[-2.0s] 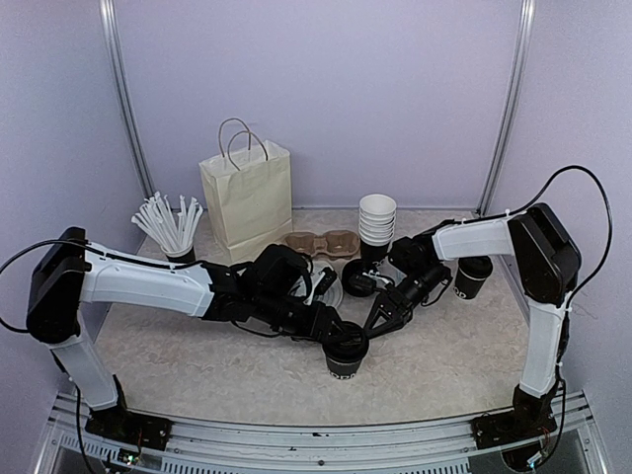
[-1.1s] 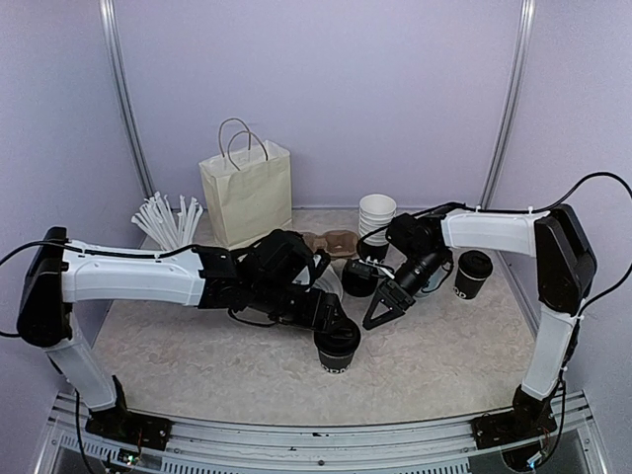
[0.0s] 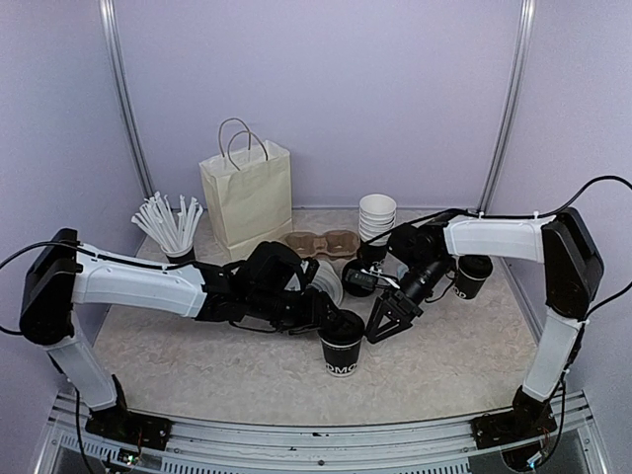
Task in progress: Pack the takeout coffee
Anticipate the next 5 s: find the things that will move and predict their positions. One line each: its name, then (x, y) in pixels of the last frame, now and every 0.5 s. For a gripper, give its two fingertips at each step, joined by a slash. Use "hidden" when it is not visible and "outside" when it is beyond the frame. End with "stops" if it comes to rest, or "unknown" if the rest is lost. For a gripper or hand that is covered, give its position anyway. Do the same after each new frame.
black lidded coffee cup: (342, 344) (349, 349) (349, 352) (347, 359) (348, 360) (348, 360) (348, 360) (351, 361) (356, 362) (361, 362) (362, 359)
robot's left gripper: (325, 324)/(343, 319) (341, 321)/(358, 320) (335, 331)/(356, 332) (327, 331)/(350, 334) (319, 324)/(345, 326) (300, 353)/(315, 347) (316, 360)/(327, 354) (324, 358)/(332, 354) (329, 363)/(336, 360) (333, 360)/(343, 358) (326, 343)/(344, 344)
robot's right gripper: (370, 341)/(367, 337) (379, 354)/(376, 348) (378, 356)/(375, 350) (376, 360)/(374, 352) (379, 359)/(377, 352) (372, 343)/(371, 339) (370, 343)/(370, 340) (371, 343)/(371, 340) (374, 346)/(374, 346) (378, 346)/(379, 347) (381, 329)/(382, 325)

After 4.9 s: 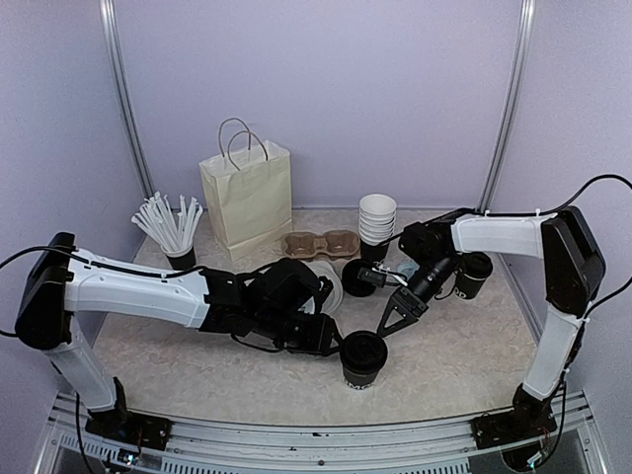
black lidded coffee cup: (362, 359) (362, 359) (361, 358) (361, 358) (361, 358) (409, 335) (465, 308) (475, 305) stops
cream paper bag: (248, 199) (248, 199) (248, 199) (248, 199) (248, 199) (248, 199) (248, 199) (248, 199) (248, 199) (249, 198) (257, 174)
robot's left gripper: (327, 346)/(343, 347) (308, 295)/(347, 297) (251, 213)/(297, 216) (244, 210)/(289, 214) (247, 214)/(290, 217) (259, 206)/(302, 209) (263, 173)/(299, 173) (224, 132)/(254, 127) (196, 136)/(219, 132) (216, 148)/(232, 146) (242, 133)/(243, 133)
robot's right gripper: (380, 334)/(381, 331) (395, 309)/(385, 280) (378, 339)/(363, 302) (368, 367)/(350, 333) (370, 363)/(356, 334) (431, 316)/(430, 290) (473, 294)/(479, 274) (471, 294)/(480, 265) (469, 284)/(476, 257) (466, 283)/(471, 259) (463, 281)/(468, 261)

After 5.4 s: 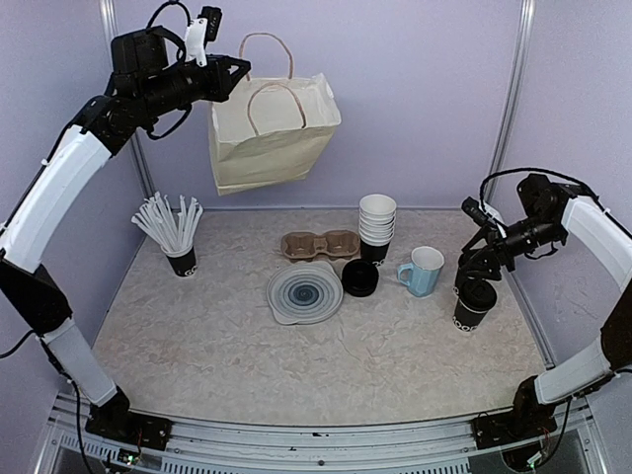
cream paper bag: (271, 129) (303, 234) (267, 261) (239, 263) (216, 265) (217, 273) (212, 273) (213, 273) (207, 271) (203, 269) (200, 269)
brown cardboard cup carrier: (320, 245) hidden (320, 245) (320, 246) (320, 246) (319, 245) (314, 243) (312, 240) (310, 241) (306, 231) (301, 217)
robot's left gripper: (249, 67)/(249, 67) (298, 134)/(299, 134) (224, 184)/(224, 184) (185, 194)/(185, 194) (181, 194)/(181, 194) (181, 201)/(182, 201) (177, 201)/(178, 201) (176, 201)/(176, 200) (169, 199)/(170, 199) (168, 200)/(168, 199) (160, 197)/(160, 197)
robot's right gripper: (460, 272)/(464, 252) (452, 262)/(454, 246) (373, 255)/(376, 241) (332, 256)/(337, 244) (337, 266)/(342, 254) (338, 261)/(341, 252) (337, 260)/(337, 258) (327, 255)/(330, 246) (324, 249)/(328, 234) (324, 254)/(327, 243) (322, 243)/(322, 241)

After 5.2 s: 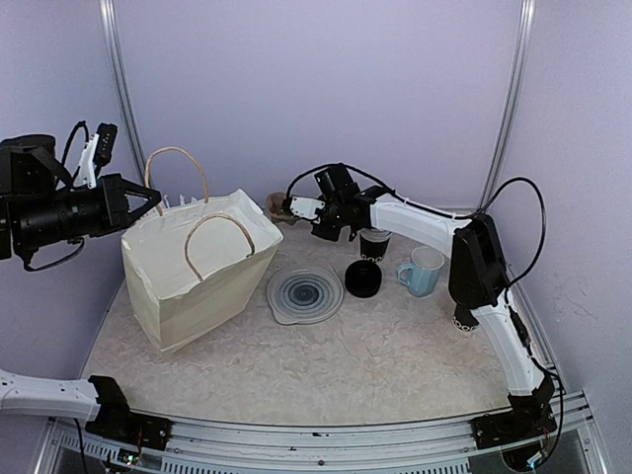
cream paper bag: (199, 269) (232, 287) (276, 310) (270, 314) (264, 317) (264, 317) (265, 316) (265, 316) (265, 316) (265, 316) (287, 318)
brown cardboard cup carrier: (299, 210) (337, 230) (392, 288) (394, 328) (396, 369) (396, 372) (396, 375) (395, 372) (389, 289) (340, 195) (284, 216)
robot's left gripper: (158, 197)/(158, 196) (188, 219)/(189, 219) (239, 241)/(239, 241) (237, 252)/(239, 253) (227, 238)/(237, 246) (221, 237)/(231, 247) (216, 235)/(227, 244) (214, 234)/(225, 243) (207, 232)/(218, 240) (174, 271)/(191, 271) (209, 305)/(224, 304)
robot's right gripper: (316, 223)/(316, 222) (347, 189)/(348, 188) (416, 302)/(416, 301) (424, 343)/(424, 342) (412, 351)/(407, 337) (406, 367)/(399, 353) (405, 375)/(396, 360) (401, 372)/(395, 362) (394, 304)/(390, 293) (367, 184)/(363, 172) (292, 228)/(286, 217)

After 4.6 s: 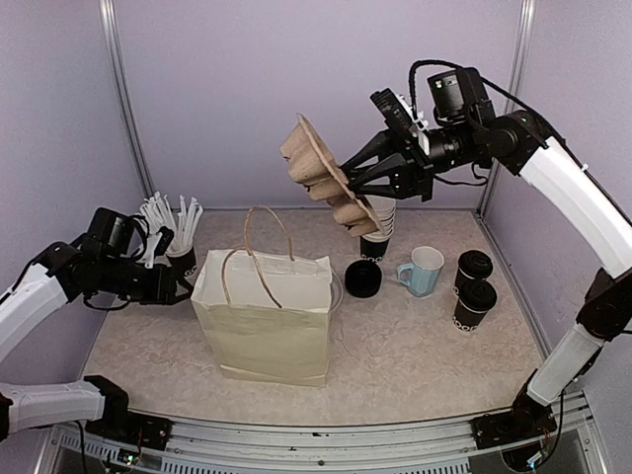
cream paper bag: (265, 316) (292, 318) (305, 321) (304, 319) (303, 317) (302, 316) (297, 324) (303, 334) (322, 333) (338, 329) (343, 328)
brown cardboard cup carrier: (328, 178) (273, 226) (283, 264) (290, 252) (297, 239) (300, 233) (300, 253) (304, 274) (319, 292) (332, 302) (336, 310)
robot's left gripper: (176, 292)/(193, 291) (222, 310)/(236, 310) (235, 315)/(250, 316) (212, 236)/(221, 242) (270, 257)/(281, 275) (265, 252)/(273, 266) (277, 274)/(277, 275) (265, 277)/(265, 279) (287, 284)/(289, 295) (273, 240)/(280, 260) (249, 223)/(259, 239)
robot's right gripper: (347, 188)/(341, 176) (289, 231)/(283, 221) (296, 266)/(292, 257) (307, 240)/(303, 229) (313, 234)/(309, 225) (313, 236)/(309, 227) (312, 248)/(310, 240) (320, 271)/(317, 263) (329, 301)/(326, 290) (346, 305)/(342, 294) (347, 314)/(344, 303)

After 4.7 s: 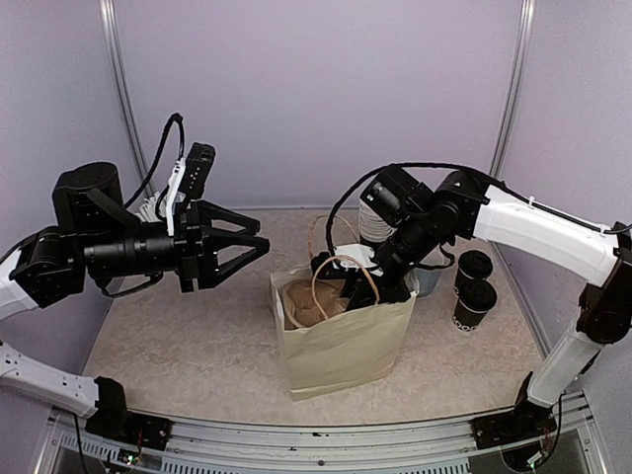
cream paper bag: (342, 328) (344, 329) (343, 328) (342, 328) (357, 348) (361, 350) (344, 319) (342, 362) (339, 338) (326, 303) (324, 302)
brown cardboard cup carrier: (335, 304) (337, 315) (337, 326) hidden hidden hidden (336, 335) (330, 339) (320, 333) (315, 323) (314, 321)
robot's left gripper: (259, 226)/(267, 244) (248, 226)/(257, 242) (246, 227)/(256, 243) (253, 233)/(264, 249) (278, 217)/(299, 236) (317, 251)/(326, 261) (350, 226)/(350, 227) (371, 310)/(371, 311) (349, 260)/(349, 260) (316, 210)/(317, 211) (308, 196)/(314, 202)
robot's right gripper: (348, 311)/(345, 300) (345, 320)/(342, 309) (349, 327)/(344, 310) (354, 324)/(347, 304) (361, 298)/(351, 270) (361, 300)/(351, 272) (425, 214)/(419, 183) (432, 226)/(429, 201) (431, 230)/(431, 209) (445, 251)/(446, 219) (478, 298)/(479, 272)

